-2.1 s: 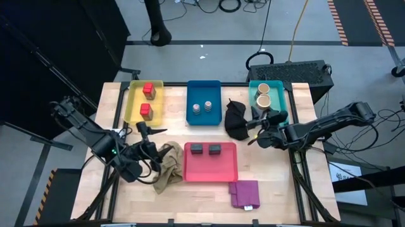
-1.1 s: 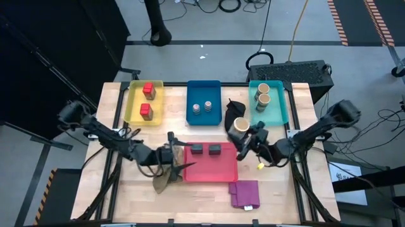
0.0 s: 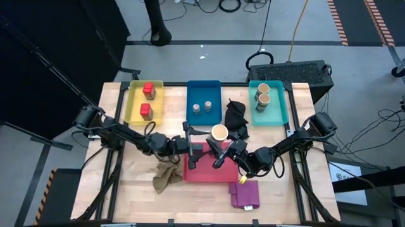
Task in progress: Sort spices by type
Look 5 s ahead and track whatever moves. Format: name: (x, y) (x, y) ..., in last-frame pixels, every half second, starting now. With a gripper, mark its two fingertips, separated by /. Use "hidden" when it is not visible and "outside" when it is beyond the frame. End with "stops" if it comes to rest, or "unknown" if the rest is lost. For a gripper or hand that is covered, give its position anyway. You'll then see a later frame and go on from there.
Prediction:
spice jar with wooden lid: (217, 136) (215, 138) (214, 139) (212, 139) (209, 144) (208, 149) (208, 151) (208, 151) (209, 150) (213, 146) (238, 127)
robot's left gripper: (210, 135)/(212, 152) (213, 134)/(214, 151) (214, 135)/(214, 152) (212, 135)/(214, 149) (207, 137)/(210, 150) (207, 141)/(209, 154) (207, 143)/(209, 156) (207, 144)/(210, 157) (207, 144)/(210, 158) (205, 140)/(209, 154) (201, 136)/(206, 149)
robot's right gripper: (208, 137)/(216, 127) (206, 139)/(213, 129) (205, 140)/(211, 130) (206, 141)/(217, 128) (221, 152)/(232, 137) (214, 160)/(221, 142) (213, 159)/(219, 142) (209, 158)/(214, 140) (208, 156)/(212, 143) (209, 152)/(214, 140) (236, 130)/(242, 121)

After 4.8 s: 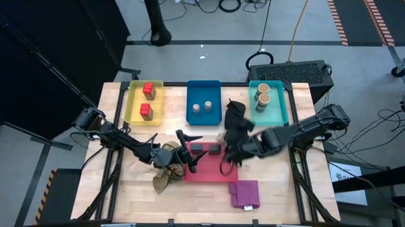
spice jar with wooden lid: (227, 137) (254, 111) (262, 111) (268, 111) (265, 113) stops
robot's left gripper: (203, 137)/(208, 151) (194, 132)/(201, 146) (182, 139)/(187, 156) stops
robot's right gripper: (220, 142)/(225, 131) (248, 114)/(256, 106) (264, 112)/(272, 109) (265, 110)/(274, 107) (262, 111)/(272, 108) (259, 112)/(268, 109) stops

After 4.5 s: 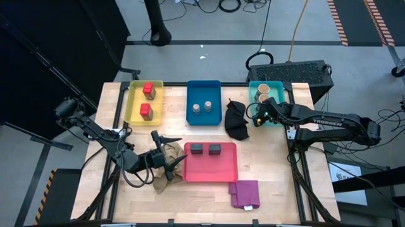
robot's left gripper: (182, 139)/(188, 155) (182, 139)/(188, 155) (182, 139)/(188, 155) (182, 140)/(188, 155) (191, 143)/(191, 160) (155, 112)/(157, 128) (143, 106)/(146, 119) (153, 116)/(156, 128) stops
robot's right gripper: (257, 114)/(267, 110) (257, 114)/(267, 110) (257, 113)/(268, 110) (256, 106)/(268, 101) (226, 124)/(230, 107) (235, 127)/(235, 107) (250, 126)/(251, 107) (261, 133)/(261, 115) (262, 137)/(262, 119) stops

